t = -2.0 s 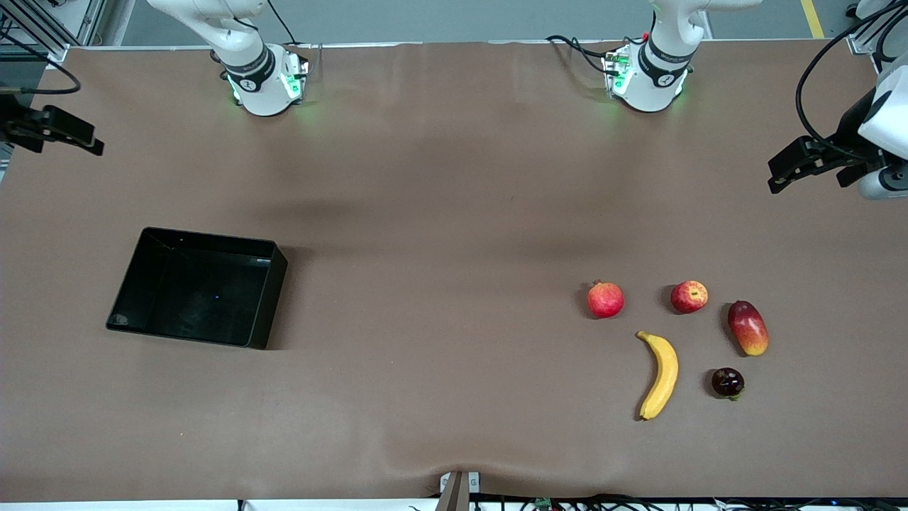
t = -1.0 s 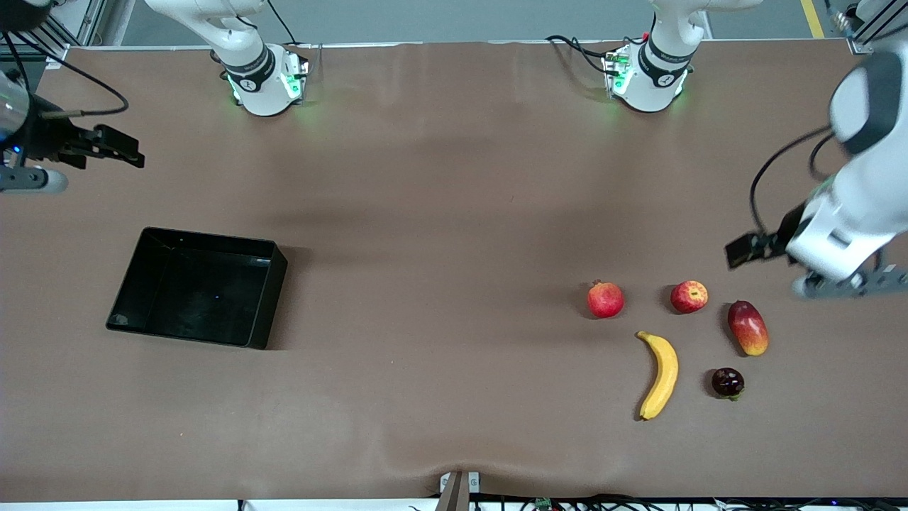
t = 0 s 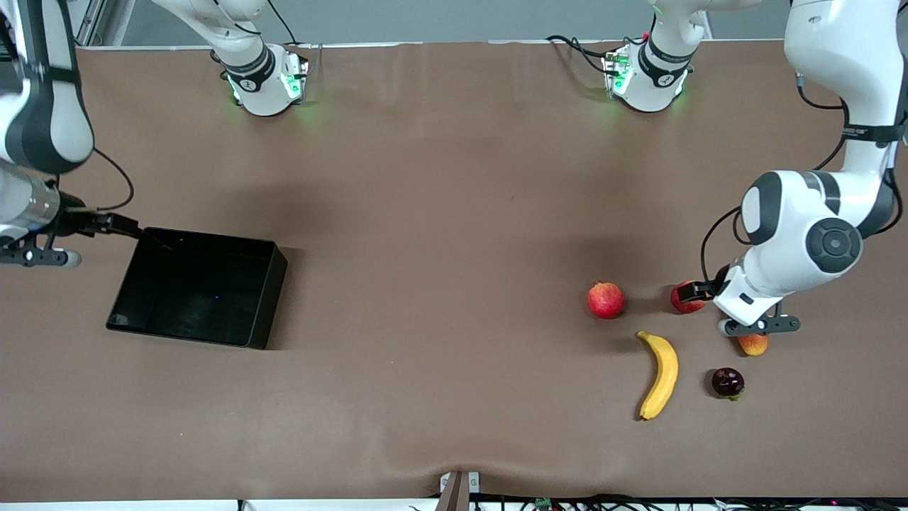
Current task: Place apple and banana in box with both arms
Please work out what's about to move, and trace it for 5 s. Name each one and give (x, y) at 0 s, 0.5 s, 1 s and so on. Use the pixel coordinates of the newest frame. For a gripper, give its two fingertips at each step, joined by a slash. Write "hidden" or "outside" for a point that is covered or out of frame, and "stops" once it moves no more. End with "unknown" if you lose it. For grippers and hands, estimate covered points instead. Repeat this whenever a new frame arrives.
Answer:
black box: (197, 287) (197, 287) (197, 287) (197, 287) (197, 280) (231, 278) (265, 277) (343, 267) (447, 233) (499, 220) (512, 226)
red apple: (690, 297) (690, 297) (690, 297) (690, 297) (690, 297) (690, 297) (690, 297) (689, 299) (686, 300) (678, 296) (668, 288)
robot's left gripper: (684, 299)/(725, 296) (678, 304)/(718, 301) (673, 303)/(711, 300) (665, 305)/(702, 303) (664, 305)/(701, 303) (664, 302)/(701, 300) (668, 297)/(705, 297) (671, 300)/(700, 300) (668, 304)/(699, 306) (668, 293)/(702, 296) (649, 282)/(683, 287)
robot's right gripper: (94, 232)/(137, 234) (107, 268)/(146, 269) (123, 275)/(158, 276) (139, 277)/(148, 277) (141, 279)/(143, 279) (135, 278)/(137, 278) (177, 283)/(178, 283) (274, 281)/(276, 281) (391, 236)/(393, 236) (434, 213)/(436, 213) (440, 225)/(443, 224)

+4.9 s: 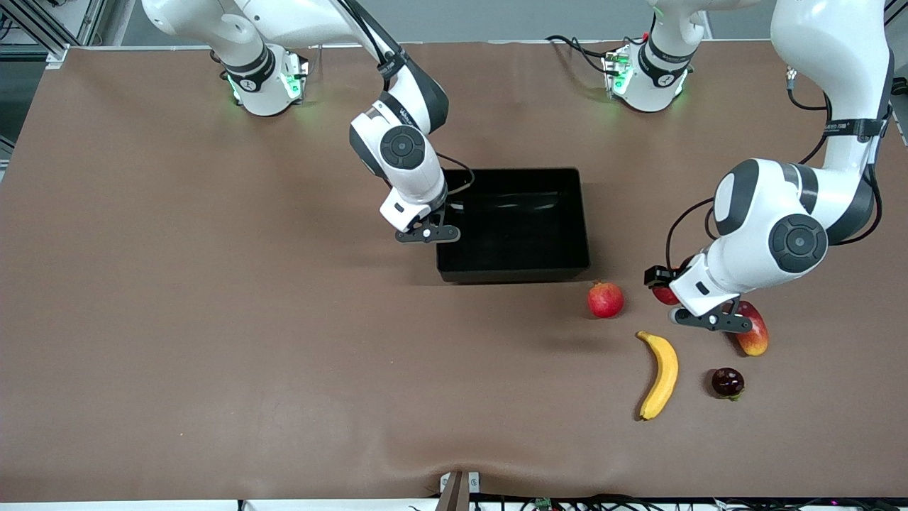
red apple: (668, 288) hidden hidden hidden hidden hidden hidden hidden (543, 227) stops
robot's left gripper: (651, 285)/(685, 289) (626, 270)/(660, 271) (577, 251)/(611, 248) (543, 232)/(574, 226) (532, 232)/(561, 225) (533, 230)/(560, 223) (528, 228)/(556, 221) (520, 240)/(555, 230) (548, 237)/(589, 222) (648, 284)/(691, 273) (638, 344)/(678, 340)
robot's right gripper: (439, 224)/(442, 223) (434, 223)/(457, 223) (419, 233)/(457, 235) (355, 247)/(396, 250) (297, 244)/(337, 249) (281, 264)/(318, 270) (249, 285)/(284, 287) (230, 278)/(265, 278) (191, 264)/(227, 262) (184, 251)/(222, 248) (164, 231)/(204, 225)

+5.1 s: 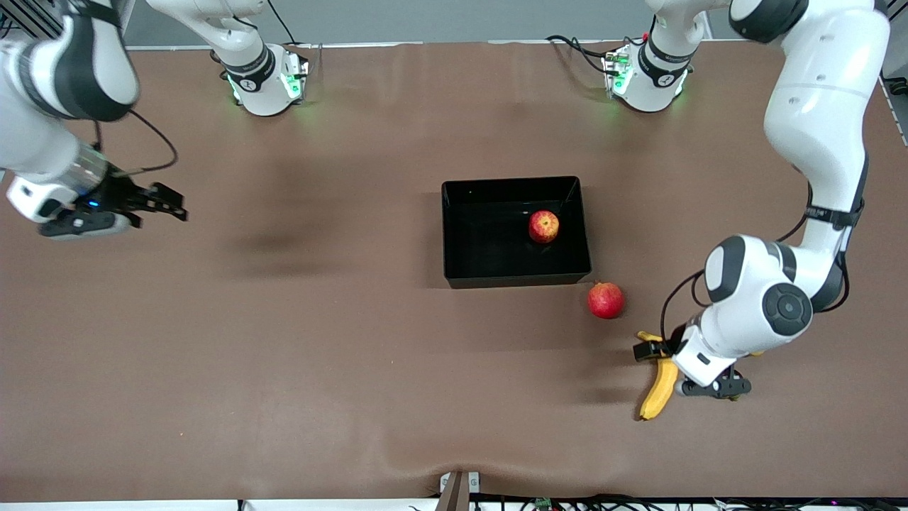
yellow banana: (660, 375) (660, 375) (664, 376) (637, 341) (610, 305) (580, 278) (547, 261) (514, 244) (494, 241) (483, 240) (477, 236)
robot's left gripper: (639, 357)/(678, 356) (648, 373)/(687, 376) (662, 374)/(682, 379) (700, 354)/(718, 359) (645, 311)/(663, 315) (563, 265)/(580, 264) (516, 238)/(532, 233) (500, 227)/(514, 221) (492, 238)/(507, 234) (479, 236)/(492, 232) (473, 229)/(487, 225)
robot's right gripper: (143, 224)/(185, 218) (80, 189)/(131, 187) (52, 182)/(108, 179) (46, 189)/(105, 186) (41, 187)/(101, 185) (40, 185)/(100, 184) (41, 184)/(100, 182) (47, 177)/(104, 180) stops

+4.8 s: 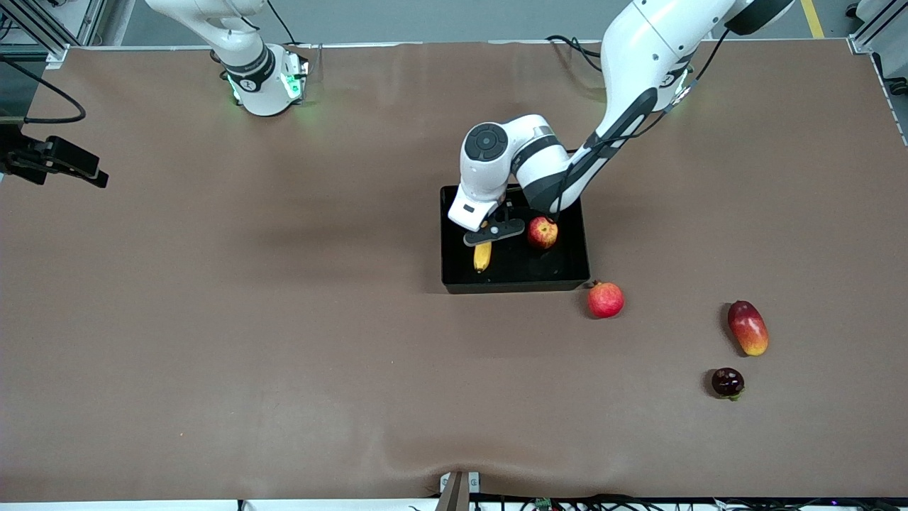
robot's left gripper: (474, 230)/(487, 226) (472, 229)/(490, 225) (476, 249)/(512, 236) (558, 296)/(603, 288) (661, 294)/(712, 290) (706, 269)/(764, 260) (737, 239)/(801, 227) (787, 218)/(851, 210) (800, 185)/(864, 177) (790, 168)/(853, 161) (780, 166)/(845, 162)

